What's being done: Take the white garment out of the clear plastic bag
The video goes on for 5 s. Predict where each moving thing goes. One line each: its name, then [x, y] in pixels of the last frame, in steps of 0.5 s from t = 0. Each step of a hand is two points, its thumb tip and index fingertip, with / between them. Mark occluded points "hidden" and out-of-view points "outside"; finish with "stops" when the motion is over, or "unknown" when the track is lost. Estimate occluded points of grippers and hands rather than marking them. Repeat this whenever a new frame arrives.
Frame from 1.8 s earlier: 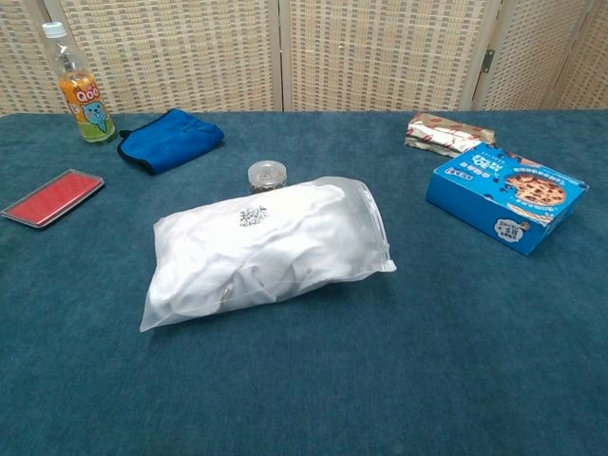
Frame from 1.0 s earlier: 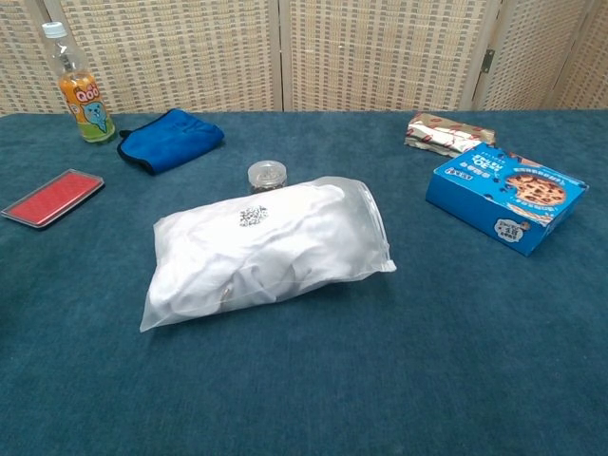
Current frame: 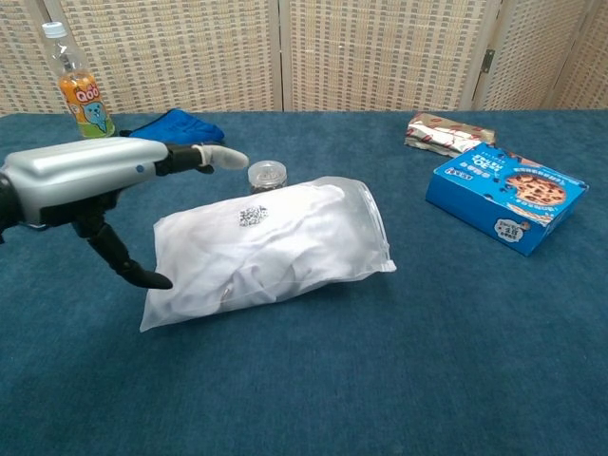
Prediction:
clear plastic bag: [269, 248] [269, 248] [262, 250] [259, 251] [261, 254] [255, 246] [258, 218] [284, 191] [311, 186] [322, 181] [351, 177]
white garment: [260, 249] [260, 249] [259, 250] [259, 250] [261, 253] [254, 246] [257, 218] [282, 192] [308, 187] [319, 182] [347, 178]
left robot hand: [170, 285]/[246, 162] [198, 296]/[268, 192] [180, 271]/[241, 179] [186, 269]/[257, 181] [202, 272]/[276, 195] [216, 264]/[267, 198] [230, 241]/[256, 174] [251, 221]/[272, 145] [274, 216]/[295, 138] [285, 209]/[305, 132] [314, 205]/[332, 127]
right robot hand: outside outside outside outside outside outside outside outside [523, 169]/[494, 115] [477, 185]/[452, 136] [480, 169]/[458, 121]

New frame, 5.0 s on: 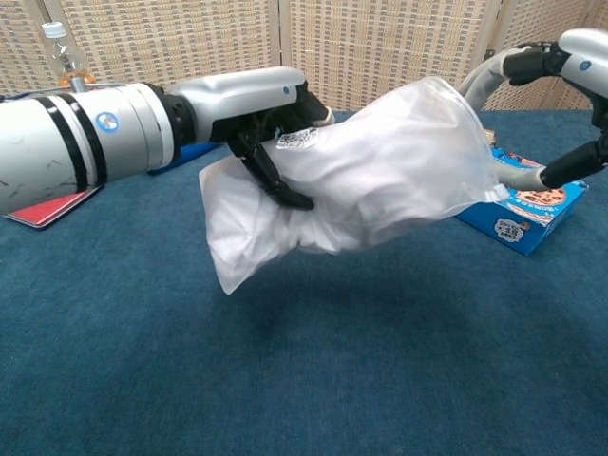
clear plastic bag: [351, 177] [362, 180] [344, 178] [328, 174] [314, 189] [315, 216] [330, 248] [332, 255] [332, 256] [339, 256] [341, 257]
white garment: [347, 178] [357, 180] [341, 177] [327, 173] [316, 188] [319, 215] [334, 247] [334, 253] [335, 254] [341, 255] [343, 255]
left robot hand: [313, 205]/[332, 127] [328, 199]/[346, 125] [317, 188]/[330, 119] [307, 177]/[317, 112] [285, 194]/[300, 130] [260, 216]/[291, 143] [222, 232]/[270, 161] [173, 241]/[222, 199] [166, 312]/[253, 264] [182, 341]/[275, 293] [191, 343]/[274, 307]
right robot hand: [481, 168]/[459, 121] [478, 180]/[449, 126] [460, 179]/[436, 141] [444, 174]/[424, 151] [453, 155]/[430, 145] [457, 159]/[434, 158] [456, 180]/[435, 181] [455, 179]/[435, 181] [456, 180]/[435, 183] [465, 181]/[443, 184] [469, 183]/[446, 186]

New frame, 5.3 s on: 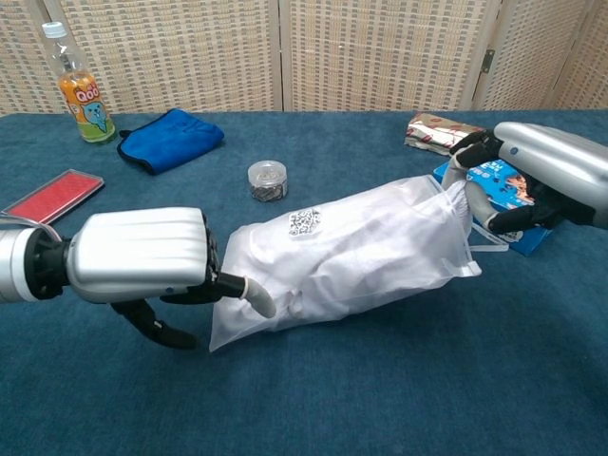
clear plastic bag: [341, 257] [342, 258] [342, 258] [348, 258] [342, 260] [331, 259] [302, 245] [262, 231] [241, 234] [246, 223] [259, 222]
white garment: [344, 256] [345, 256] [345, 256] [350, 256] [346, 257] [339, 255] [355, 231] [423, 198] [491, 207] [508, 230] [507, 247]
left robot hand: [194, 343]/[271, 314] [195, 338]/[270, 314] [217, 344]/[275, 322] [237, 330]/[260, 327] [228, 325]/[238, 322] [209, 317]/[214, 314] [182, 297]/[187, 293] [147, 267]/[151, 262] [123, 252]/[128, 247] [115, 255]/[147, 219] [98, 257]/[168, 164]
right robot hand: [469, 184]/[447, 187] [466, 187]/[446, 189] [468, 186]/[447, 189] [467, 190]/[447, 190] [467, 187]/[446, 189] [469, 177]/[446, 180] [503, 139]/[475, 144] [551, 94]/[518, 103] outside outside [606, 95]/[593, 32]

